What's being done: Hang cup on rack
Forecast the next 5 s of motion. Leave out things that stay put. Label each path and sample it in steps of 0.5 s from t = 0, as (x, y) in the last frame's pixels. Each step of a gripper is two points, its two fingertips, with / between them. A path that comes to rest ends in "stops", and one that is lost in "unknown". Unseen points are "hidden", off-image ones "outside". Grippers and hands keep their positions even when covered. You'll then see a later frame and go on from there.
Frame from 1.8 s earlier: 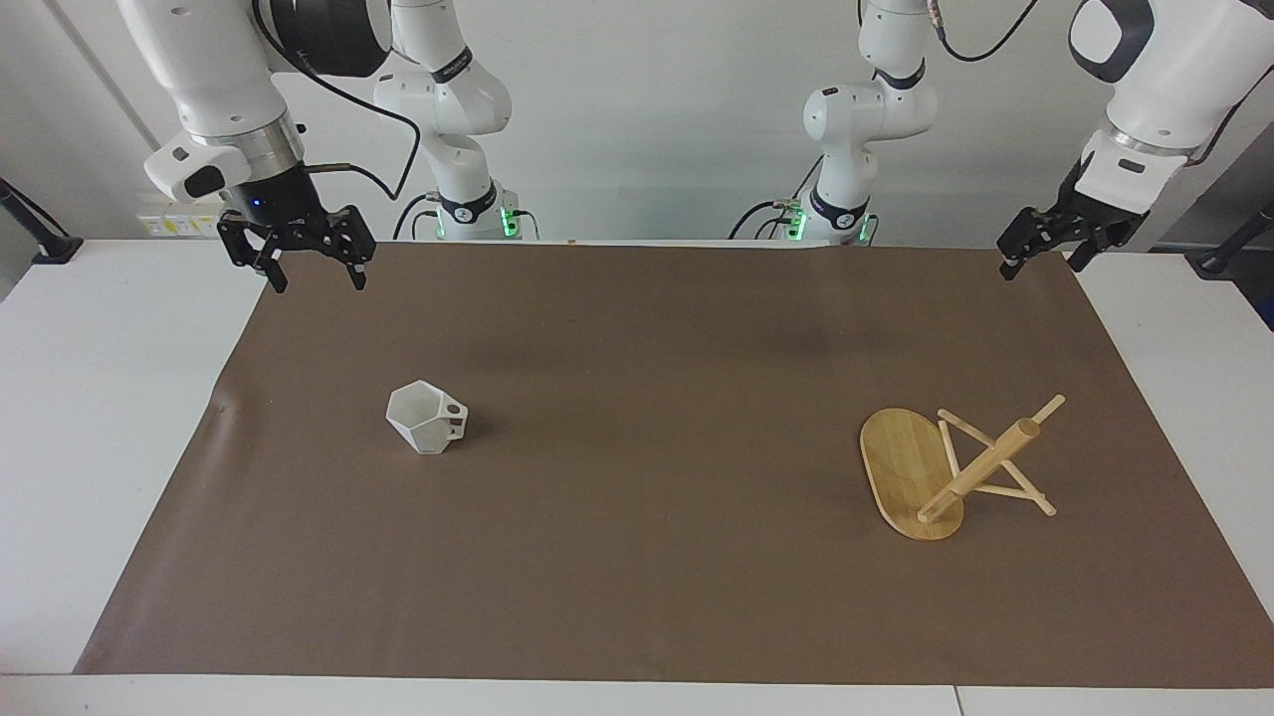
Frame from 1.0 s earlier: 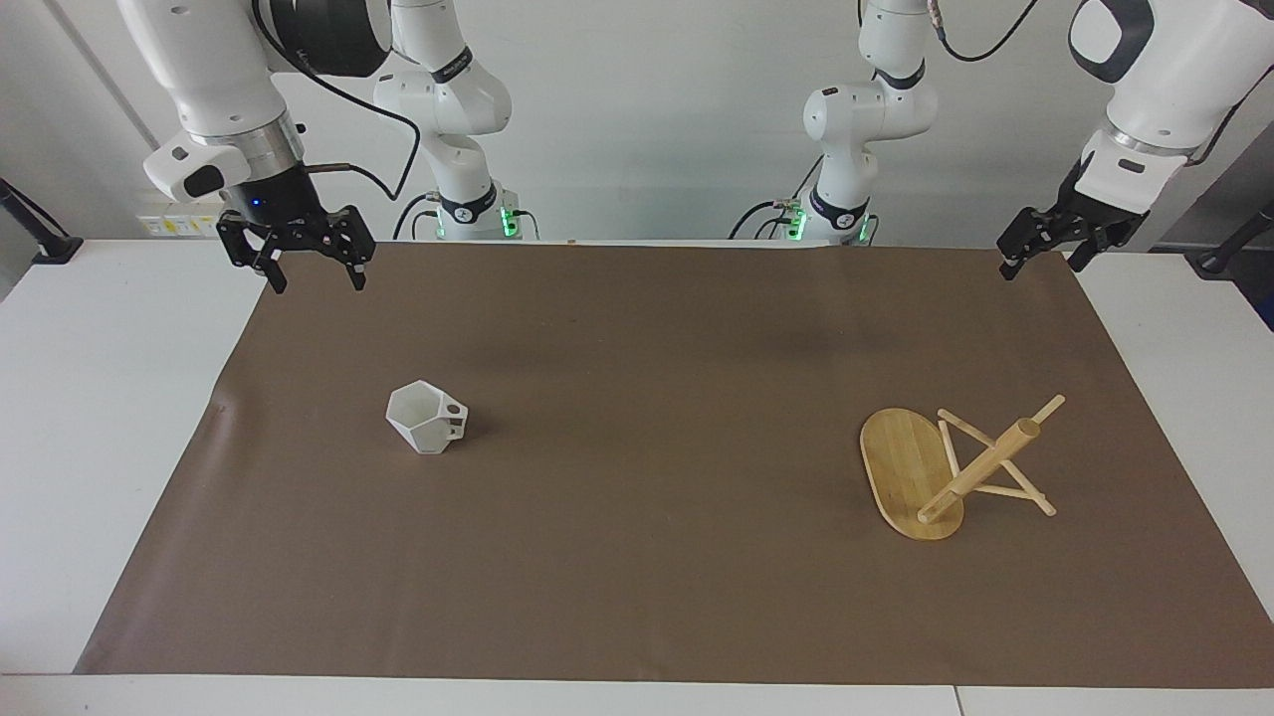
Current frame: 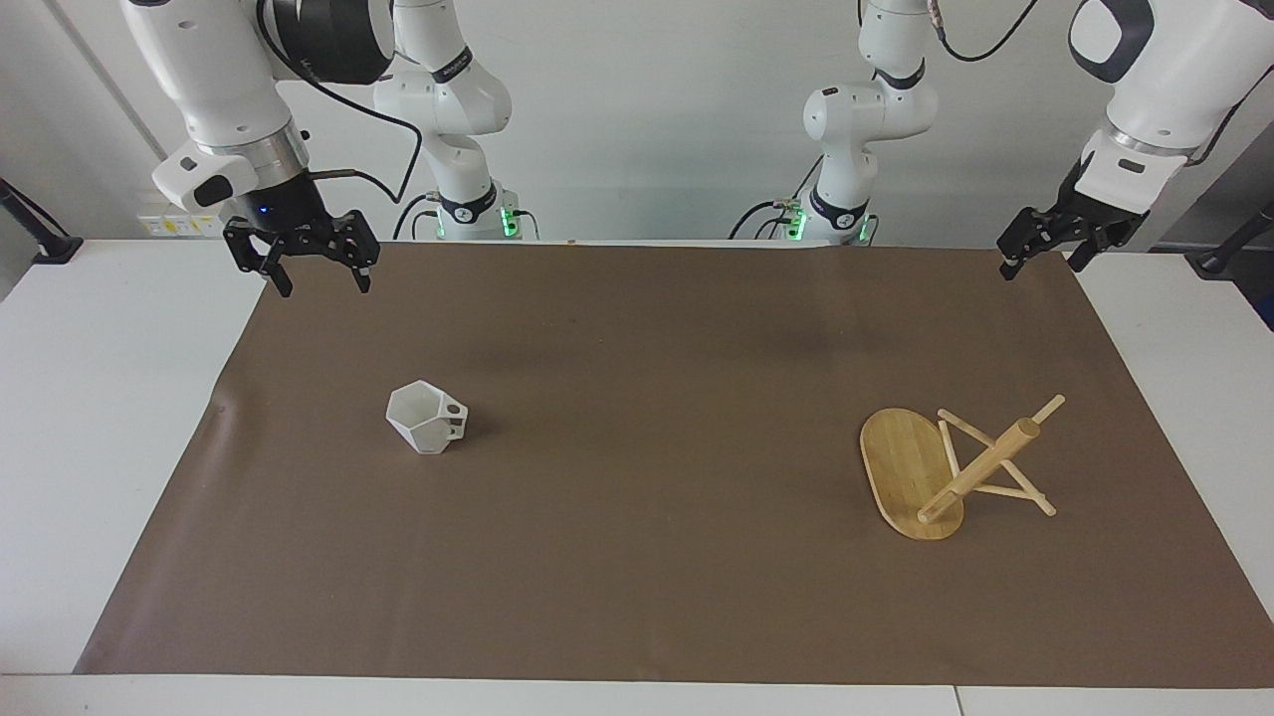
robot's left gripper: (1010, 274)/(1074, 266) (1010, 274)/(1074, 266) (1010, 274)/(1074, 266) (1010, 274)/(1074, 266) (1010, 274)/(1074, 266) (993, 274)/(1058, 268) (984, 276)/(1046, 271) (941, 270)/(1007, 270) (952, 266)/(1016, 266) (946, 266)/(1008, 261) (935, 266)/(988, 254)
robot's right gripper: (291, 293)/(364, 289) (316, 329)/(384, 323) (328, 378)/(393, 372) (338, 404)/(400, 398) (348, 412)/(408, 406) (353, 411)/(412, 405) (353, 411)/(412, 408) (362, 411)/(419, 408) (364, 411)/(420, 409) (368, 412)/(417, 411) (376, 414)/(412, 413)

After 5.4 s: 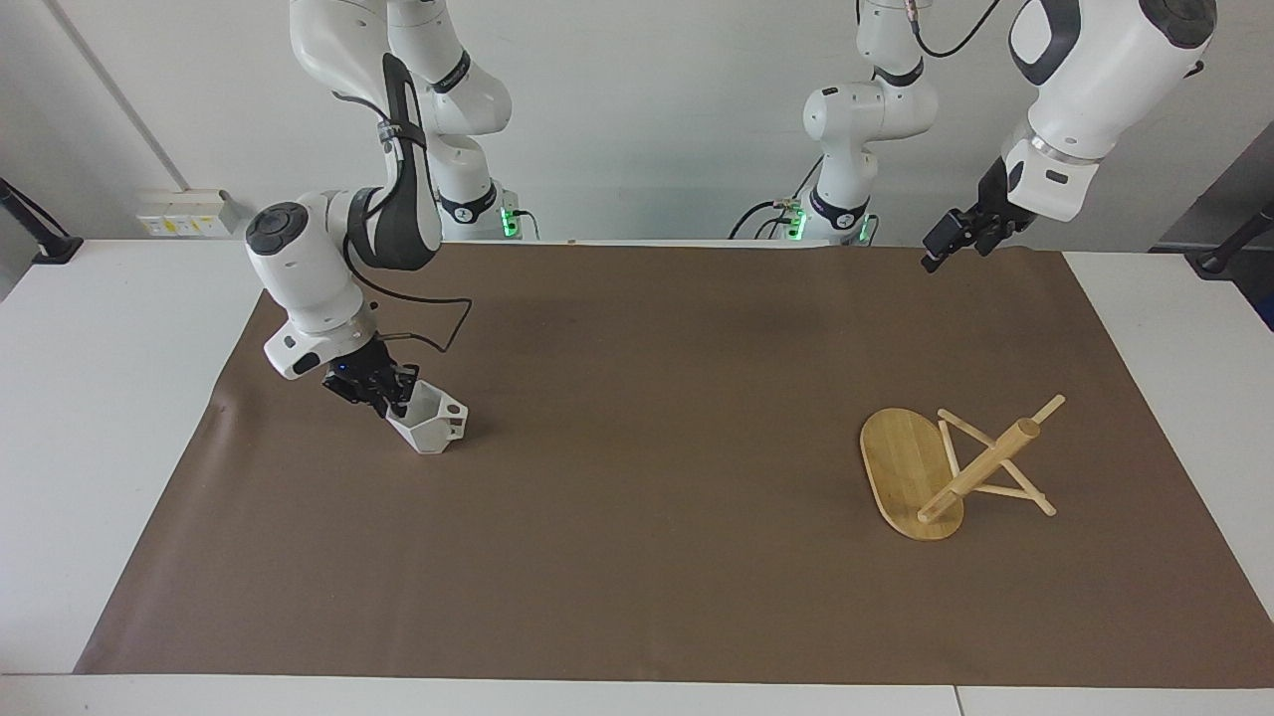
white hexagonal cup: (426, 418) (426, 418) (423, 418) (430, 410) (448, 399) (541, 370) (621, 317) (684, 264) (728, 254) (771, 239) (782, 235)
robot's left gripper: (931, 266)/(980, 251) (929, 266)/(977, 249) (928, 264)/(980, 253) (934, 258)/(995, 260) (935, 260)/(992, 254) (921, 249)/(957, 225) (913, 258)/(915, 219) (911, 305)/(888, 258) (914, 305)/(881, 252) (864, 295)/(836, 243) (855, 288)/(826, 236)
robot's right gripper: (386, 415)/(404, 414) (390, 415)/(400, 415) (392, 415)/(396, 415) (386, 410)/(388, 410) (414, 398)/(416, 398) (510, 371)/(512, 370) (584, 323)/(586, 322) (644, 277)/(647, 275) (687, 267)/(689, 265) (728, 252)/(730, 250) (739, 248)/(742, 246)

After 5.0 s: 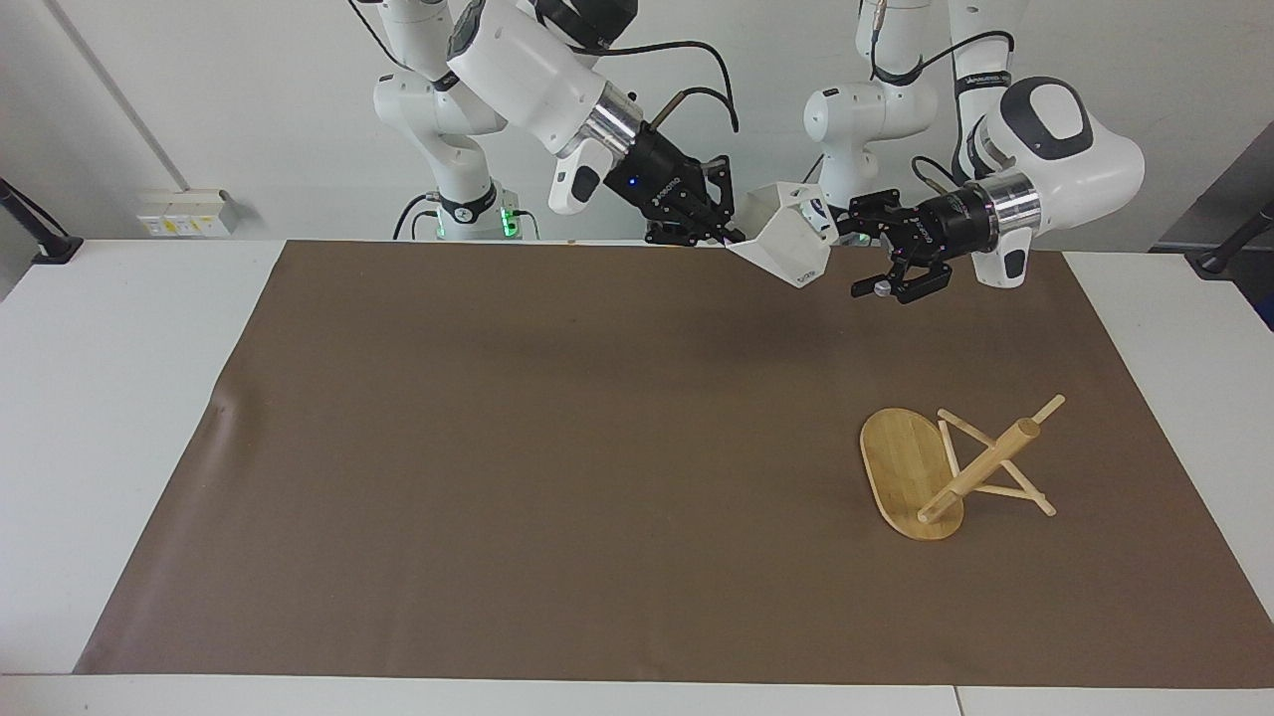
white hexagonal cup: (782, 235) (791, 231) (798, 229) (798, 229) (798, 229) (798, 229) (800, 237) (803, 253) (823, 304) (838, 351) (866, 378)
robot's left gripper: (855, 288)/(826, 236) (839, 285)/(810, 234) (819, 280)/(791, 229) (822, 278)/(793, 227) (815, 271)/(792, 231) (816, 271)/(792, 232) (825, 279)/(800, 241) (832, 295)/(806, 252) (853, 328)/(821, 284) (861, 362)/(821, 330) (886, 374)/(844, 349)
robot's right gripper: (739, 248)/(742, 246) (745, 244)/(748, 242) (753, 242)/(755, 240) (753, 242)/(755, 241) (752, 244)/(754, 242) (750, 245)/(756, 240) (739, 252)/(766, 231) (725, 261)/(762, 233) (653, 305)/(693, 283) (504, 347)/(547, 340) (390, 347)/(437, 345)

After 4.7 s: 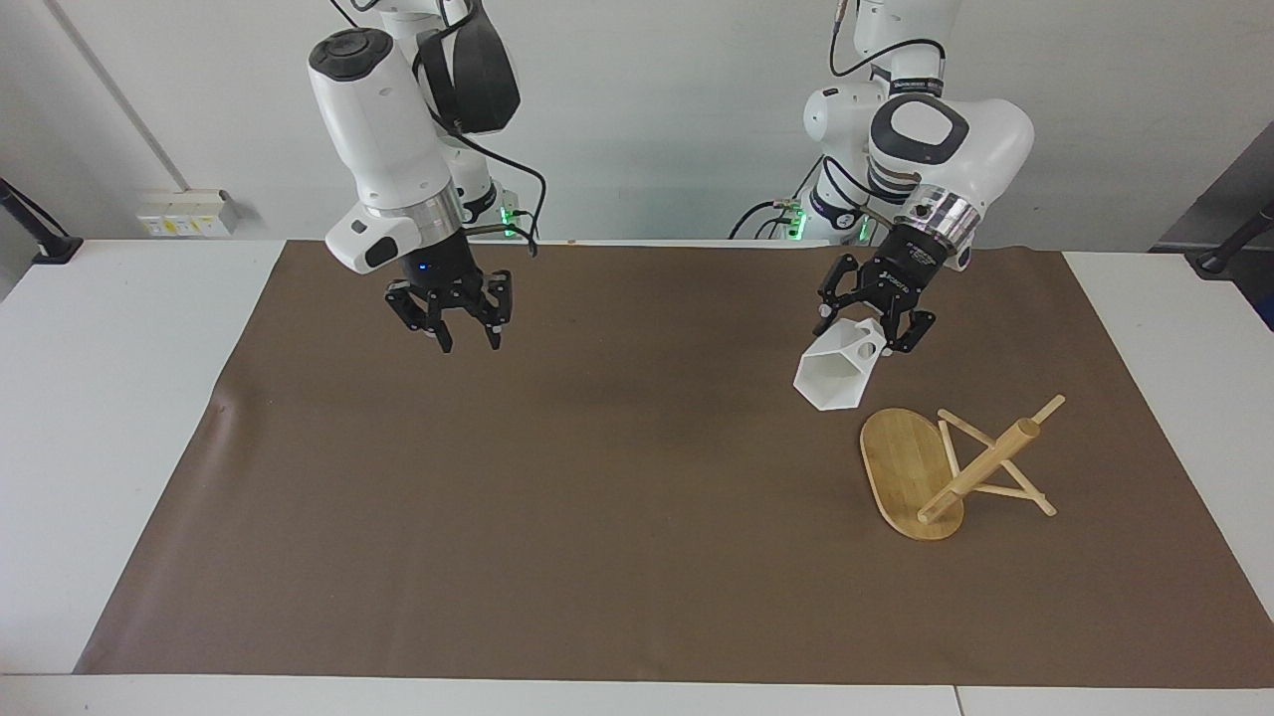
white hexagonal cup: (840, 364) (885, 387) (884, 405) (884, 419) (910, 433) (921, 441) (923, 445) (933, 449) (934, 450) stops
robot's left gripper: (864, 366)/(822, 337) (898, 382)/(856, 361) (896, 398)/(853, 380) (893, 412)/(851, 394) (917, 424)/(874, 407) (927, 430)/(885, 415) (927, 435)/(886, 421) (937, 439)/(896, 426) (940, 441)/(898, 427) stops
robot's right gripper: (450, 348)/(495, 345) (371, 338)/(418, 337) (348, 319)/(400, 319) (318, 289)/(391, 289) (292, 282)/(366, 285) (274, 280)/(347, 285) (267, 253)/(341, 258) (264, 259)/(338, 263) (261, 265)/(335, 270) (259, 266)/(332, 270) (250, 268)/(323, 274)

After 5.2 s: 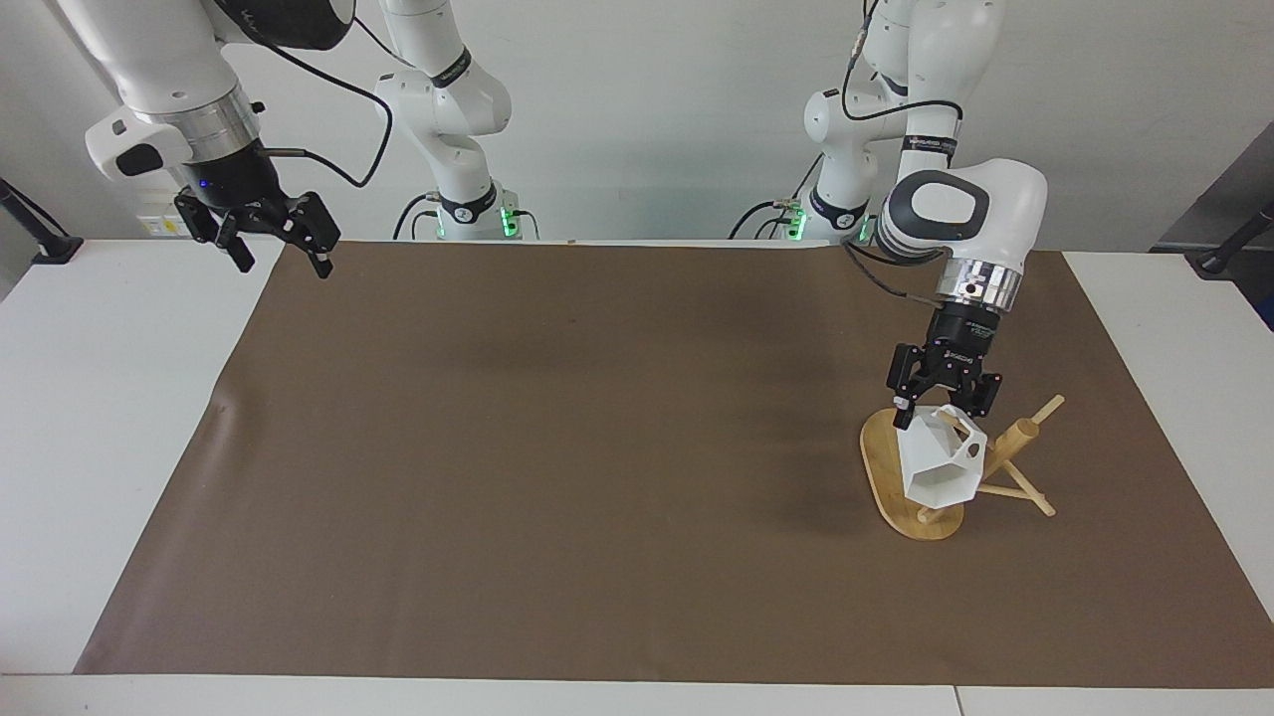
robot's left gripper: (950, 443)/(906, 429) (957, 440)/(901, 423) (953, 438)/(897, 420) (946, 427)/(888, 409) (928, 410)/(870, 386) (906, 386)/(850, 353) (895, 365)/(844, 328) (899, 357)/(859, 316) (897, 348)/(879, 310) (915, 325)/(920, 295) (941, 300)/(965, 277)

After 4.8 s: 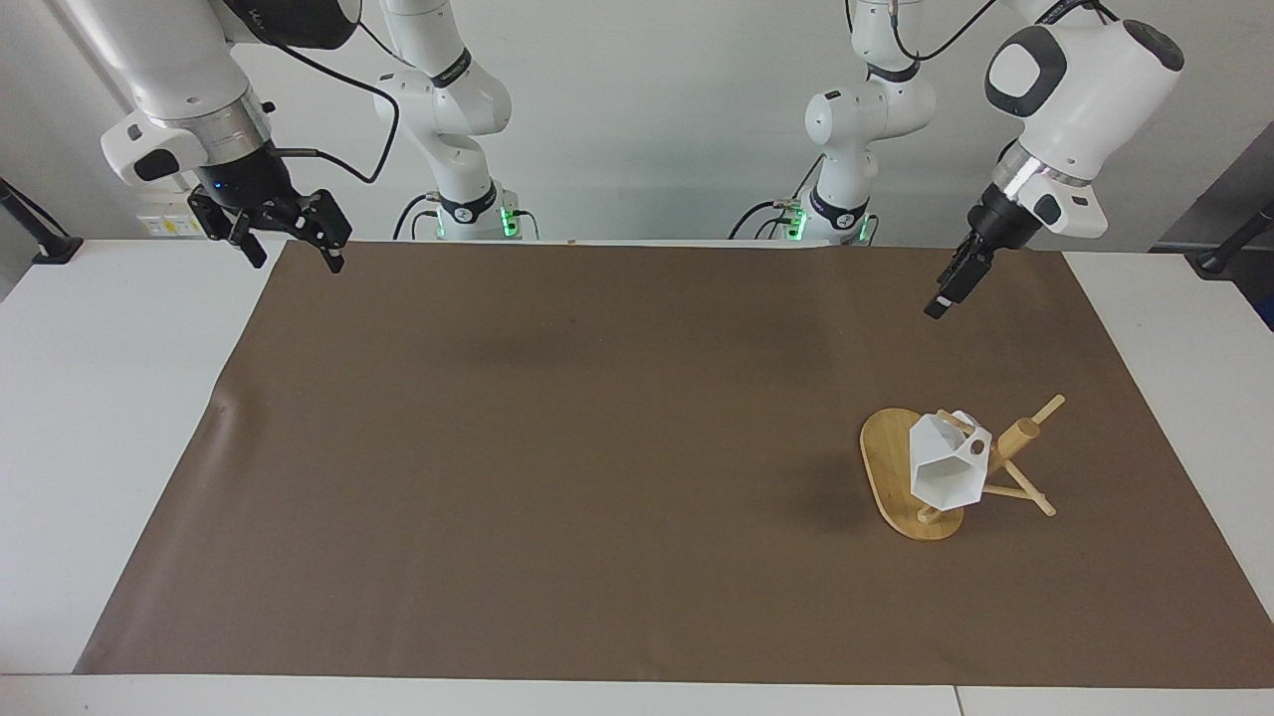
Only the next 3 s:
robot's left gripper: (933, 313)/(945, 285) (952, 283)/(992, 265) (960, 268)/(1022, 256) (957, 253)/(1024, 247) (949, 239)/(1017, 240) (947, 235)/(1014, 238) unknown

